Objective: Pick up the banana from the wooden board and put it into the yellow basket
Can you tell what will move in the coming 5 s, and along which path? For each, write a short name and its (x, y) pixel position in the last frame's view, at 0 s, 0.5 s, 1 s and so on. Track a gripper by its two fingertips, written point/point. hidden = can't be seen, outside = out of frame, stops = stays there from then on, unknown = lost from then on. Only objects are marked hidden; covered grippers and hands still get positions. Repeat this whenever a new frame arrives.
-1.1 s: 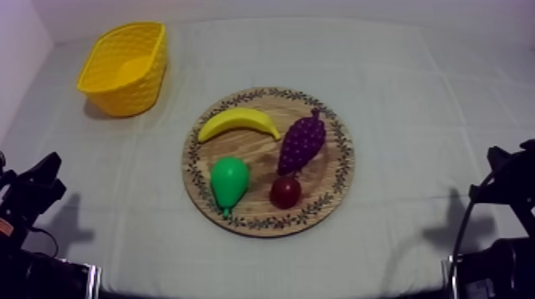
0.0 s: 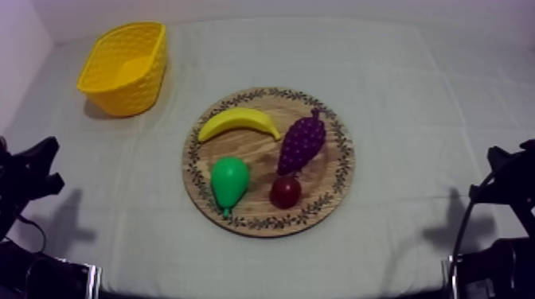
yellow toy banana: (239, 121) (239, 121) (239, 121) (239, 121) (239, 121) (239, 121) (239, 121) (239, 121) (239, 122) (233, 98) (193, 40)
robot's left gripper: (57, 144)/(57, 144) (69, 81)/(69, 81) (126, 26)/(127, 27) (179, 46)/(180, 47) (192, 88)/(194, 90) (180, 83)/(209, 117) (197, 90)/(219, 122) (216, 106)/(232, 135) (228, 114)/(242, 137) (226, 113)/(237, 126) (184, 31)/(198, 42)

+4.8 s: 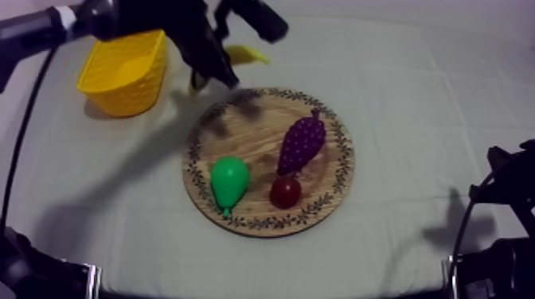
yellow toy banana: (222, 61) (148, 8) (118, 29) (124, 58) (131, 70) stops
robot's left gripper: (209, 67)/(222, 80) (139, 17)/(154, 24) (109, 44)/(124, 47) (117, 66)/(132, 70) (114, 63)/(132, 69) (115, 61)/(116, 62) (80, 90)/(80, 90) (57, 147)/(57, 147) (55, 161)/(55, 161) stops

